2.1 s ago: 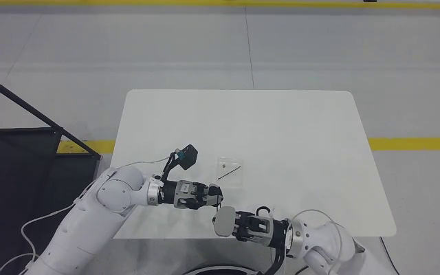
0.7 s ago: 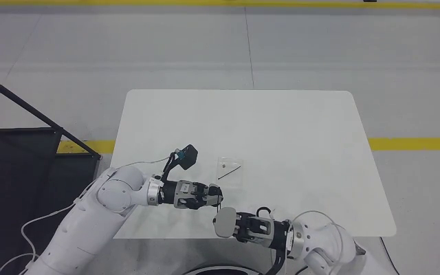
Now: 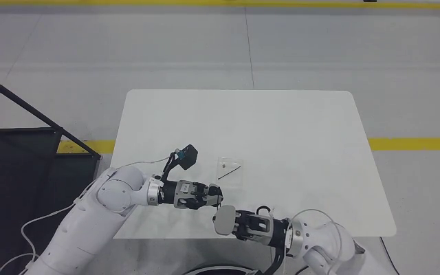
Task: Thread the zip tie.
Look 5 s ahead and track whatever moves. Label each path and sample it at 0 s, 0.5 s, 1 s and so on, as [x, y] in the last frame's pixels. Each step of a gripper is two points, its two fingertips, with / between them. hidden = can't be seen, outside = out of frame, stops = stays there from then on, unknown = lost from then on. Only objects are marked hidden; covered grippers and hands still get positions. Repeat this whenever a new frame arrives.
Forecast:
robot's left gripper: [224, 198]/[224, 199] [224, 198]/[224, 199] [224, 198]/[224, 199] [224, 198]/[224, 199] [225, 197]/[225, 197] [224, 193]/[225, 194] [224, 190]/[224, 191] stops
robot's right gripper: [213, 220]/[213, 220] [214, 220]/[214, 220] [212, 219]/[212, 219] [210, 224]/[210, 224] [209, 226]/[209, 225] [209, 224]/[209, 224] [209, 223]/[209, 223] [210, 221]/[210, 221] [211, 219]/[211, 219] [215, 208]/[215, 208] [217, 207]/[218, 207]

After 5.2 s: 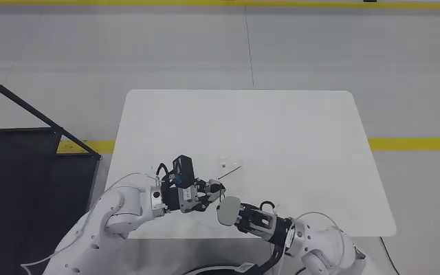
robot's left gripper: [226, 189]/[226, 189] [226, 189]/[226, 189] [228, 190]/[228, 190] [228, 192]/[228, 192] [229, 191]/[229, 191] [231, 193]/[232, 193] [231, 195]/[231, 196] [235, 199]/[235, 199] [233, 198]/[233, 198] stops
robot's right gripper: [217, 209]/[217, 209] [215, 207]/[215, 207] [215, 202]/[215, 202] [222, 194]/[222, 194] [225, 188]/[225, 188] [226, 186]/[226, 186] [227, 187]/[227, 187] [228, 186]/[228, 186] [229, 185]/[229, 185] [227, 188]/[227, 188] [230, 180]/[230, 180]

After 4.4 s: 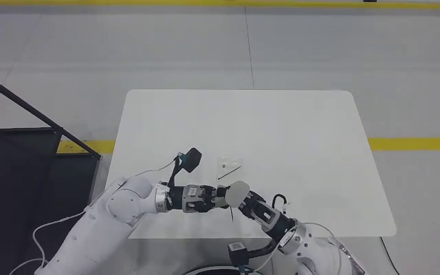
black zip tie: [229, 200] [229, 199] [229, 198] [228, 197] [227, 196] [225, 193] stops
robot's left gripper: [233, 199]/[233, 199] [232, 201]/[232, 201] [232, 201]/[232, 201] [231, 201]/[231, 201] [230, 200]/[230, 200] [230, 199]/[230, 199] [232, 198]/[232, 199] [230, 190]/[230, 191] [229, 183]/[229, 183] stops
robot's right gripper: [227, 188]/[227, 188] [229, 182]/[229, 182] [233, 179]/[233, 179] [239, 174]/[239, 174] [233, 178]/[233, 178] [231, 181]/[231, 181] [231, 182]/[229, 182] [230, 186]/[230, 186] [228, 208]/[252, 191] [229, 208]/[252, 188] [225, 206]/[231, 194]

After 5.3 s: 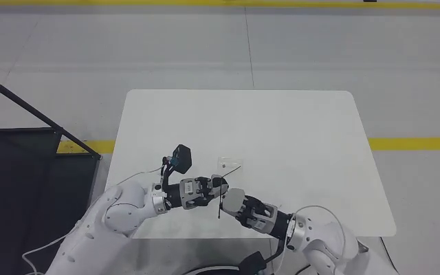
black zip tie: [223, 194] [223, 194] [223, 193] [223, 192] [223, 191] [224, 190] [224, 189] [223, 186] [222, 183] [220, 180] [215, 178]
robot's left gripper: [229, 185]/[229, 185] [229, 185]/[229, 185] [229, 185]/[229, 185] [230, 185]/[230, 186] [229, 182]/[229, 182] [229, 179]/[230, 180] [230, 180]/[230, 180] [231, 181]/[232, 182] [229, 180]/[229, 181] [223, 172]/[223, 172] [218, 169]/[219, 170]
robot's right gripper: [220, 207]/[224, 197] [216, 204]/[219, 196] [217, 200]/[217, 200] [218, 198]/[218, 198] [218, 197]/[218, 197] [219, 198]/[219, 197] [220, 195]/[221, 195] [223, 192]/[223, 192] [223, 192]/[225, 188] [226, 205]/[243, 172] [231, 214]/[249, 165]

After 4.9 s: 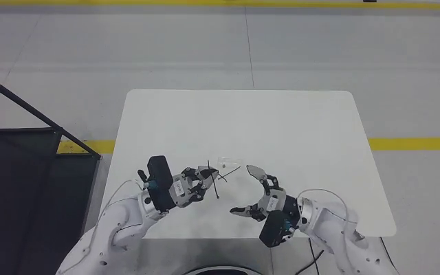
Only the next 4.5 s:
black zip tie: [215, 178] [217, 176] [221, 178] [221, 178] [220, 179] [221, 183] [227, 196] [222, 199] [221, 197] [218, 195]
robot's left gripper: [218, 169]/[219, 170] [220, 169]/[220, 169] [224, 170]/[224, 170] [224, 170]/[225, 170] [224, 169]/[224, 170] [216, 160]/[226, 180] [205, 160]/[213, 176] [209, 167]/[212, 193] [207, 159]/[204, 182] [217, 169]/[213, 175]
robot's right gripper: [231, 214]/[249, 165] [227, 206]/[247, 159] [222, 189]/[232, 165] [223, 182]/[226, 172] [226, 177]/[226, 176] [233, 173]/[233, 173] [233, 190]/[233, 190] [225, 194]/[225, 193] [225, 194]/[225, 194] [222, 192]/[222, 192]

